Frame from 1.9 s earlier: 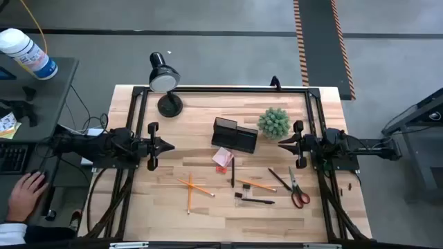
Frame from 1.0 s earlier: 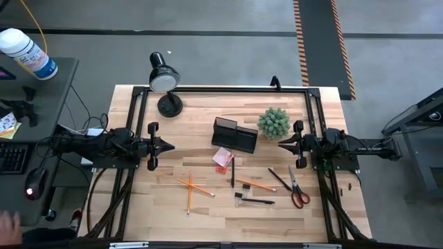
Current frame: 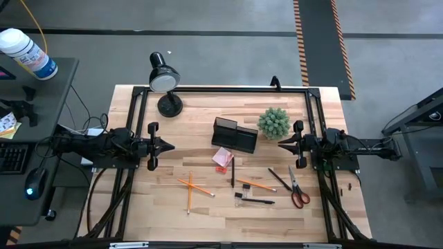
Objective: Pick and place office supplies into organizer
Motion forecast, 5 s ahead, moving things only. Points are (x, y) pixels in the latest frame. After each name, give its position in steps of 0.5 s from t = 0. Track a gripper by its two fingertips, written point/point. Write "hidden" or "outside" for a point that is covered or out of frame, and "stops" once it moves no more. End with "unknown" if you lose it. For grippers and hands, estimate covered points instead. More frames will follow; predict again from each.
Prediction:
robot's left gripper: (175, 148)/(175, 149) (175, 148)/(175, 149) (175, 148)/(175, 149) (175, 148)/(175, 149) (175, 148)/(175, 149) (175, 148)/(175, 149) (171, 144)/(171, 144) (171, 143)/(171, 143) (175, 137)/(175, 137) (185, 145)/(185, 145) (187, 154)/(187, 154)
robot's right gripper: (278, 145)/(278, 143) (278, 145)/(278, 143) (278, 145)/(278, 143) (278, 145)/(278, 143) (278, 145)/(278, 143) (278, 145)/(278, 143) (283, 141)/(283, 139) (285, 139)/(285, 136) (282, 127)/(282, 124) (269, 141)/(268, 139) (269, 164)/(269, 162)

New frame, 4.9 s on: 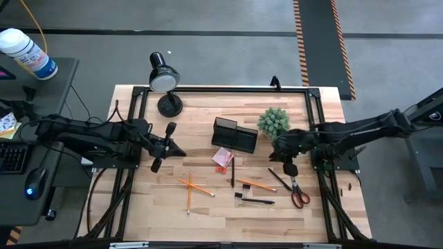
black pen: (280, 180) (280, 180) (280, 180) (280, 180) (280, 180) (280, 181) (279, 181) (275, 179) (270, 177) (268, 176) hidden
red-handled scissors: (298, 191) (298, 191) (298, 191) (298, 191) (298, 191) (298, 191) (298, 191) (302, 190) (305, 189) stops
robot's left gripper: (186, 155)/(186, 155) (187, 153)/(187, 153) (196, 149)/(196, 149) (199, 151)/(199, 151) stops
robot's right gripper: (268, 162)/(268, 159) (270, 168)/(270, 166) (275, 171)/(275, 171) (279, 175)/(281, 171) (278, 177)/(280, 173) (274, 177)/(276, 173) (271, 176)/(273, 171) (273, 176)/(274, 173) (270, 174)/(270, 173) (254, 165)/(254, 165) (235, 130)/(235, 129)

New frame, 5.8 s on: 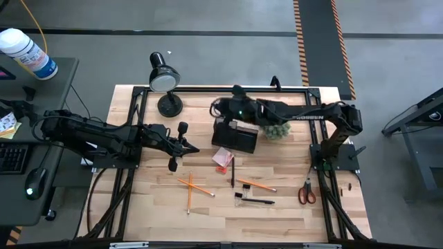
robot's right gripper: (215, 107)/(215, 107) (207, 110)/(207, 110) (207, 112)/(207, 112) (220, 111)/(220, 110) (230, 112)/(230, 111) (230, 114)/(231, 112) (229, 119)/(231, 115) (232, 159)/(232, 155) (248, 194)/(247, 190) (257, 199)/(257, 196) (255, 199)/(255, 196)

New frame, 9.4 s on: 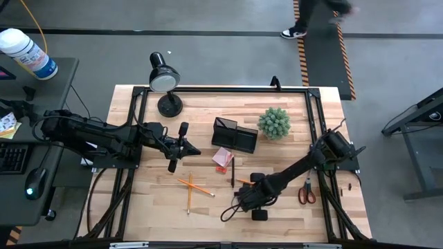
dark pen with clip: hidden hidden hidden hidden (241, 109) (233, 111) (219, 116) (220, 120) (222, 125) stops
robot's right gripper: (254, 204)/(254, 203) (254, 198)/(254, 197) (251, 164)/(251, 163) (256, 122)/(256, 121) (240, 115)/(241, 114) (228, 109)/(229, 109) (217, 116)/(217, 115) (217, 121)/(218, 119) (221, 120)/(221, 119) (241, 149)/(241, 148) (254, 159)/(254, 158)

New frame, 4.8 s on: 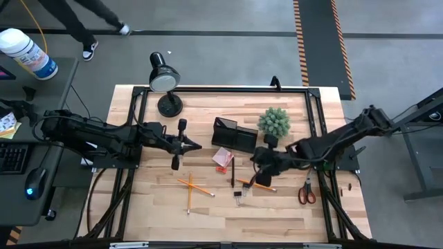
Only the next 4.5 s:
robot's left gripper: (202, 148)/(202, 148) (203, 140)/(203, 141) stops
robot's right gripper: (250, 160)/(250, 160) (254, 162)/(254, 162) (246, 164)/(247, 162) (234, 172)/(238, 167) (226, 171)/(231, 165) (234, 163)/(240, 158) (237, 163)/(243, 159) (234, 164)/(241, 160) (231, 167)/(236, 164) (229, 165)/(234, 162)

